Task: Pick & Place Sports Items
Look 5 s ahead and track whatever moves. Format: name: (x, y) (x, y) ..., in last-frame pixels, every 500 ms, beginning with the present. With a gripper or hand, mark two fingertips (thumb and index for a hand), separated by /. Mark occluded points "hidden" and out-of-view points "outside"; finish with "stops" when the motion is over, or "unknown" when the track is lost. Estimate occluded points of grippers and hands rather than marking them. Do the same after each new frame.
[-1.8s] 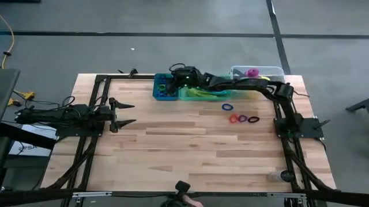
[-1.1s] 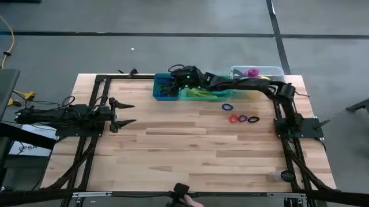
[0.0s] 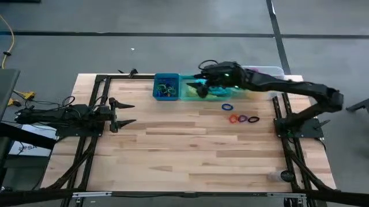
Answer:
red hair tie: (234, 118) (234, 118) (234, 118) (234, 118) (234, 118) hidden hidden (211, 112) (200, 98) (185, 90) (170, 81)
right gripper: (193, 76)/(186, 83) (220, 96)/(214, 103) (231, 106)/(226, 113) (232, 110)/(227, 116) (234, 113)/(228, 120) (231, 117)/(228, 121) (226, 122)/(224, 124) (209, 112)/(208, 114) (198, 96)/(197, 98) (183, 88)/(182, 90) (168, 81)/(167, 83)

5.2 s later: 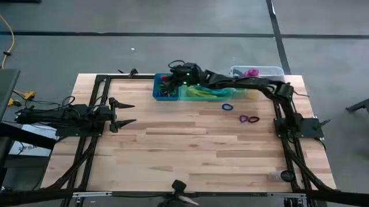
red hair tie: (164, 78) (160, 87) stops
right gripper: (162, 78)/(161, 80) (164, 78)/(159, 87) (172, 79)/(165, 87) (186, 85)/(180, 93) (213, 97)/(208, 104) (238, 108)/(234, 116) (241, 112)/(240, 122) (242, 114)/(244, 124) (243, 115)/(244, 122) (241, 116)/(242, 121) (234, 116)/(234, 119)
hand on the right: (182, 204)/(179, 197) (183, 204)/(181, 196) (194, 206)/(197, 204) (197, 203)/(206, 202) outside outside outside outside outside outside outside

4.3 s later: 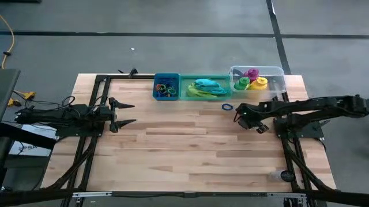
purple hair tie: hidden hidden hidden (226, 114) (206, 101) (187, 88) (167, 75) (161, 78) (162, 78) (162, 79) (162, 84)
right gripper: (243, 116)/(244, 121) (237, 116)/(237, 120) (230, 115)/(230, 118) (224, 115)/(223, 117) (204, 101)/(203, 102) (184, 86)/(184, 88) (164, 72)/(164, 74) (159, 75)/(159, 77) (160, 75)/(159, 78) (162, 74)/(160, 81) (163, 75)/(160, 86)
hand on the right: outside outside outside outside outside outside (186, 206)/(182, 201) (180, 202)/(177, 194) (183, 201)/(180, 193) (185, 201)/(182, 193) (183, 203)/(182, 195)

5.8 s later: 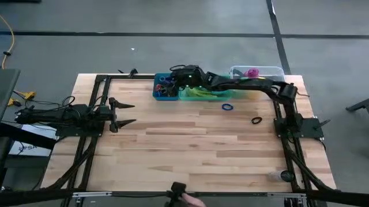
purple hair tie: (162, 90) (162, 90) (162, 90) (162, 90) (162, 91) (161, 93) hidden (159, 97) (155, 107) (149, 117) (149, 118)
right gripper: (164, 79)/(159, 90) (163, 82)/(160, 91) (163, 82)/(160, 91) (163, 82)/(160, 91) (164, 84)/(159, 92) (163, 86)/(159, 94) (161, 88)/(158, 97) (160, 89)/(157, 97) (159, 87)/(153, 95) (159, 88)/(154, 98) (162, 87)/(158, 98)

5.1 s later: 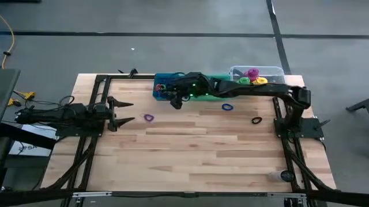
left gripper: (134, 104)/(135, 118) (130, 101)/(129, 113) (129, 97)/(129, 109) (141, 103)/(144, 117) (145, 109)/(150, 125) (146, 112)/(150, 122) (147, 112)/(150, 118) (149, 108)/(152, 112) (151, 104)/(153, 106) (155, 98)/(157, 101) (160, 93)/(163, 97)
right gripper: (163, 87)/(159, 97) (174, 89)/(170, 99) (174, 91)/(170, 99) (184, 96)/(180, 105) (189, 95)/(186, 104) (189, 95)/(186, 104) (190, 94)/(188, 103) (192, 92)/(190, 101) (194, 90)/(192, 99) stops

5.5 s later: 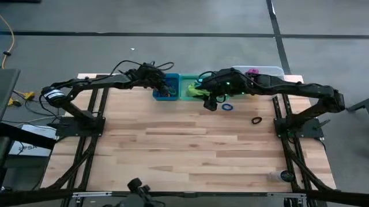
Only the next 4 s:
left gripper: (164, 87)/(168, 92) (165, 85)/(170, 94) (158, 94)/(160, 102) (145, 107)/(144, 116) (138, 110)/(138, 119) stops
right gripper: (195, 88)/(193, 97) (195, 88)/(193, 97) (193, 88)/(190, 96) (191, 87)/(188, 95) (201, 89)/(199, 97) (220, 93)/(219, 102) (223, 98)/(219, 106) (226, 104)/(220, 111) (230, 105)/(222, 110)

